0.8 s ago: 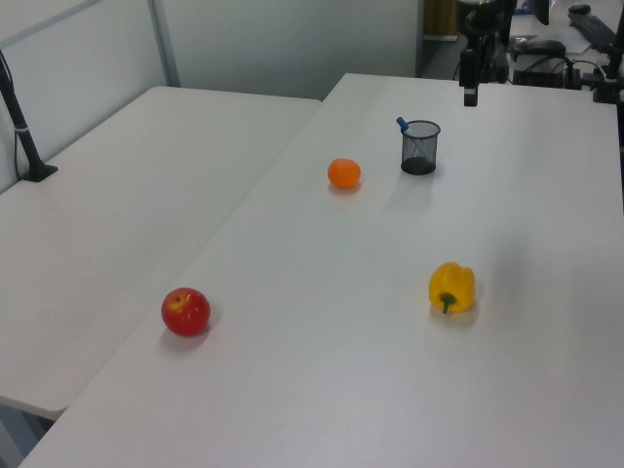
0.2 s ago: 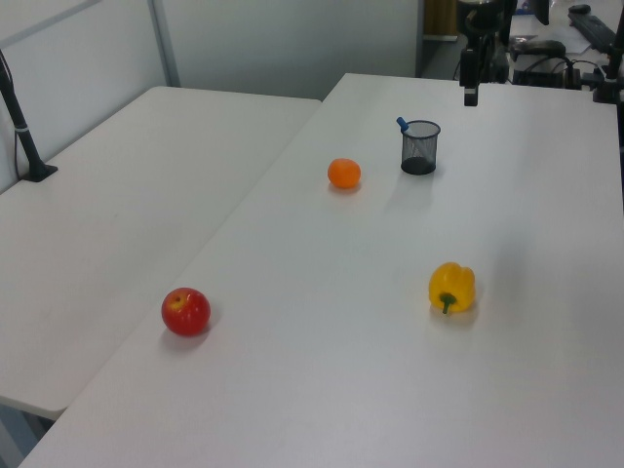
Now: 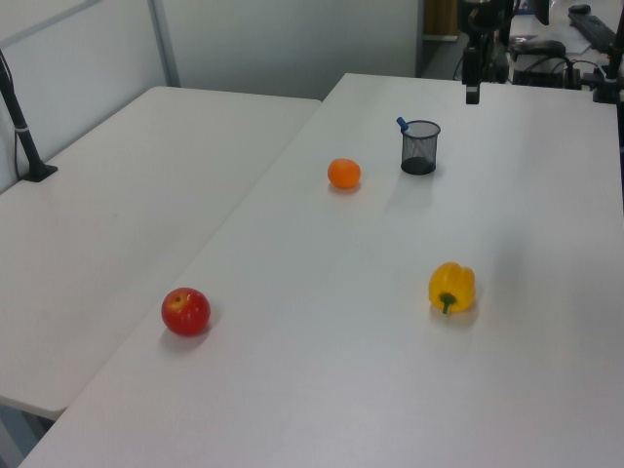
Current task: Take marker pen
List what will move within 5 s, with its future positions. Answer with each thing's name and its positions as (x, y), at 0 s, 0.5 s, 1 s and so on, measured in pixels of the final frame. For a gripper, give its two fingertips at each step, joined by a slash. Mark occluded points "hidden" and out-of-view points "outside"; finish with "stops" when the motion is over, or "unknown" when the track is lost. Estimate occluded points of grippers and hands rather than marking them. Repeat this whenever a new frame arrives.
blue and white marker pen: (415, 143) (415, 143) (415, 143) (415, 143) (415, 143) (415, 143) (414, 142) (411, 110) (411, 94) (419, 119) (435, 163)
gripper: (481, 81)/(471, 103) (476, 70)/(471, 89) (445, 74)/(436, 93) (419, 91)/(408, 112) (411, 109)/(401, 124) (406, 119)/(401, 127) (404, 121)/(401, 125) (400, 99)/(397, 103) (401, 54)/(398, 58) (398, 95)/(395, 99) (416, 145)/(413, 150)

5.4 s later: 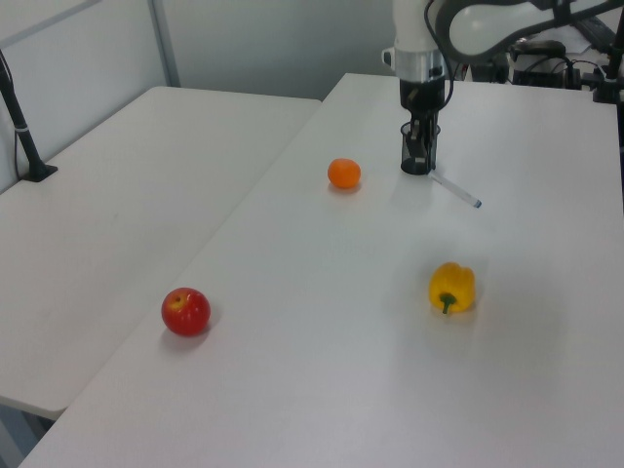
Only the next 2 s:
blue and white marker pen: (449, 184) (447, 232) (443, 246) (435, 270) (433, 281)
gripper: (424, 166)/(421, 171) (422, 215)/(420, 220) (420, 220)/(417, 228) (420, 200)/(409, 225) (428, 136)/(414, 159)

